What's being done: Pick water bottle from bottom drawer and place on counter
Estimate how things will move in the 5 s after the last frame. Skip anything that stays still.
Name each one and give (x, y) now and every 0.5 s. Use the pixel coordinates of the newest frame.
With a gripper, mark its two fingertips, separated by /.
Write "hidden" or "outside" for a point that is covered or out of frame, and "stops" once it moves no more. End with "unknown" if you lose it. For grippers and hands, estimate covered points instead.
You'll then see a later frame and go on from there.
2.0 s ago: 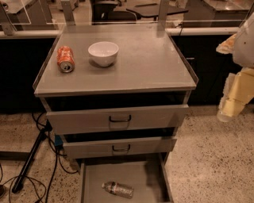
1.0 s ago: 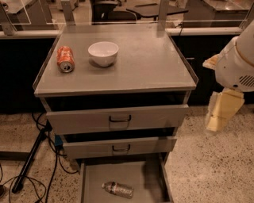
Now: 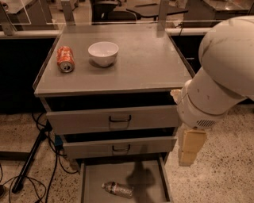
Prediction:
robot gripper: (185, 164)/(172, 93) (172, 173)/(162, 106) (167, 178)/(157, 113) (159, 183)/(151, 121) (146, 192)/(141, 136) (145, 192)/(140, 138) (140, 192)/(137, 143) (134, 194)/(133, 149) (131, 197)/(130, 154) (126, 200)/(127, 160) (123, 199)/(127, 161)

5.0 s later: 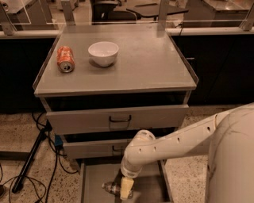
robot gripper: (123, 199)/(127, 161) (121, 201)/(126, 167) (121, 201)/(125, 170) (121, 201)/(125, 171) (120, 201)/(125, 172) (121, 201)/(126, 171) (123, 201)/(127, 170) (122, 201)/(127, 173) (120, 201)/(126, 175) (119, 201)/(125, 175) (118, 200)/(124, 174)

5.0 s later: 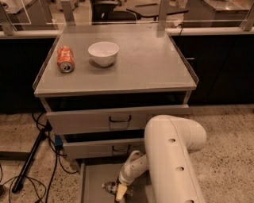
clear plastic water bottle: (118, 190) (118, 190) (118, 190) (118, 190) (118, 190) (118, 190) (118, 190) (118, 189) (124, 182) (128, 177) (128, 177)
robot gripper: (118, 200)/(124, 174) (118, 201)/(125, 176) (119, 201)/(125, 178) (119, 201)/(125, 179) (119, 201)/(124, 182) (120, 197)/(123, 185) (120, 195)/(123, 186) (121, 195)/(123, 185) (126, 188)/(129, 179) (129, 184)/(132, 174) (130, 184)/(133, 174)

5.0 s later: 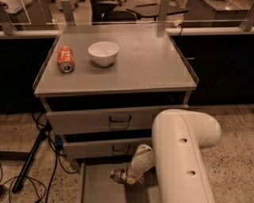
clear plastic water bottle: (128, 177) (137, 176) (143, 175) (147, 174) (149, 171) (151, 168) (150, 167) (152, 161) (163, 149) (162, 152) (165, 158)
robot gripper: (130, 184)/(133, 174) (138, 184)/(141, 173) (144, 183)/(148, 172) (148, 181)/(152, 170) (150, 178)/(154, 167) (152, 175)/(156, 164) (150, 174)/(155, 163) (152, 168)/(158, 158) (164, 157)/(169, 145) (163, 160)/(168, 148) (166, 165)/(171, 153)

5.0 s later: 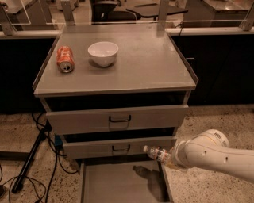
clear plastic water bottle: (165, 158) (164, 156) (161, 150) (164, 146) (165, 142) (169, 129) (171, 125) (173, 118) (178, 106) (181, 101) (188, 78)
robot gripper: (166, 165)/(171, 153) (165, 164)/(170, 151) (163, 159)/(168, 144) (167, 155)/(171, 140) (167, 150)/(172, 136) (173, 140)/(177, 124) (175, 136)/(178, 119) (177, 129)/(182, 113) (183, 118)/(190, 101) (186, 113)/(193, 96) (192, 90)/(199, 73)

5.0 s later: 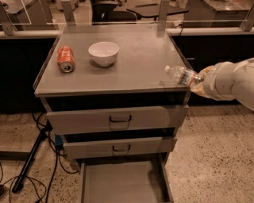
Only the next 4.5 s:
clear plastic water bottle: (188, 78) (188, 72) (180, 64) (170, 59) (160, 62) (159, 60) (156, 57) (152, 62) (148, 65) (147, 67)
robot gripper: (192, 90)/(199, 73) (191, 84)/(198, 68) (184, 76)/(191, 60) (173, 70)/(180, 55) (163, 72)/(169, 58) (162, 70)/(169, 56) (159, 67)/(165, 52) (155, 71)/(160, 56) (151, 74)/(155, 58) (150, 75)/(154, 59)

